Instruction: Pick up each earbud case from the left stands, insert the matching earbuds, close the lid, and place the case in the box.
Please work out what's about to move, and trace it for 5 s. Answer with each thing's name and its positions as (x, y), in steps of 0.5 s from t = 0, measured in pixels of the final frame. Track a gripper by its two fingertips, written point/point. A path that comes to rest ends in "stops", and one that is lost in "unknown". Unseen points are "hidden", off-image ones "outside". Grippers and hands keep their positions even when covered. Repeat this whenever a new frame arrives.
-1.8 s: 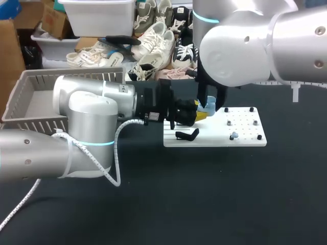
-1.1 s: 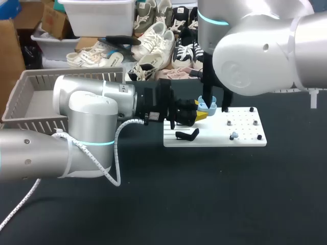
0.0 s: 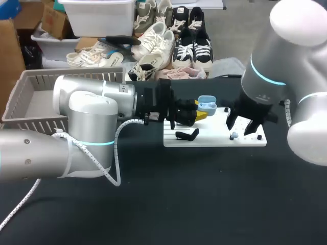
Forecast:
light blue earbud: (235, 135) (235, 135) (235, 135) (235, 135) (235, 135) (235, 135) (235, 135) (235, 135) (235, 135) (235, 134) (237, 129)
robot's right gripper: (232, 128)/(245, 132) (230, 133)/(242, 138) (231, 134)/(243, 139) (230, 134)/(242, 138) (230, 136)/(242, 140) (230, 136)/(239, 139) (231, 135)/(239, 138) (232, 135)/(241, 138) (233, 136)/(239, 138) (233, 136)/(237, 138) (236, 130)/(241, 131)

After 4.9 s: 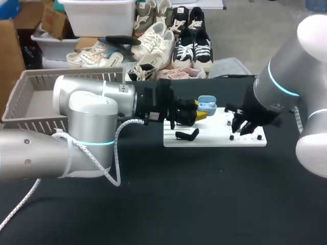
light blue earbud: (238, 130) (236, 125) (216, 110) (204, 103) (202, 100) (204, 100) (206, 101) (207, 102) (207, 103) stops
robot's right gripper: (236, 131)/(241, 133) (234, 125)/(239, 125) (214, 110)/(219, 109) (199, 101)/(204, 100) (198, 99)/(203, 98) (200, 98)/(205, 97) (204, 101)/(209, 100) (204, 101)/(209, 100) (204, 103)/(209, 102) stops

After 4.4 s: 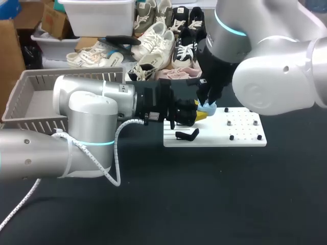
light blue earbud case: (207, 106) (207, 106) (207, 106) (207, 106) (207, 106) (207, 106) (207, 106) (207, 107) (206, 108) (196, 99) (170, 82)
robot's left gripper: (205, 108)/(206, 114) (205, 108)/(206, 114) (205, 108)/(206, 115) (205, 108)/(206, 115) (205, 108)/(206, 114) (205, 108)/(206, 114) (205, 108)/(206, 114) (205, 108)/(206, 115) (205, 108)/(206, 115) (196, 100)/(197, 106) (167, 81)/(169, 88)
robot's right gripper: (203, 103)/(208, 102) (203, 103)/(208, 103) (202, 105)/(207, 104) (202, 105)/(207, 104) (199, 105)/(208, 103) (204, 90)/(214, 88) (208, 91)/(218, 91) (207, 97)/(216, 97) (218, 94)/(229, 95) (238, 118)/(247, 120) (239, 121)/(248, 123)

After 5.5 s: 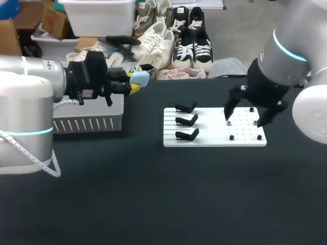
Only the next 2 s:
light blue earbud case: (139, 79) (114, 81) (107, 85) (108, 104) (108, 113)
robot's left gripper: (136, 79)/(138, 86) (110, 81)/(114, 88) (103, 87)/(107, 92) (99, 86)/(104, 94) (108, 76)/(114, 94)
robot's right gripper: (229, 119)/(257, 124) (228, 112)/(260, 117) (225, 117)/(257, 121) (222, 120)/(254, 124) (225, 111)/(256, 116)

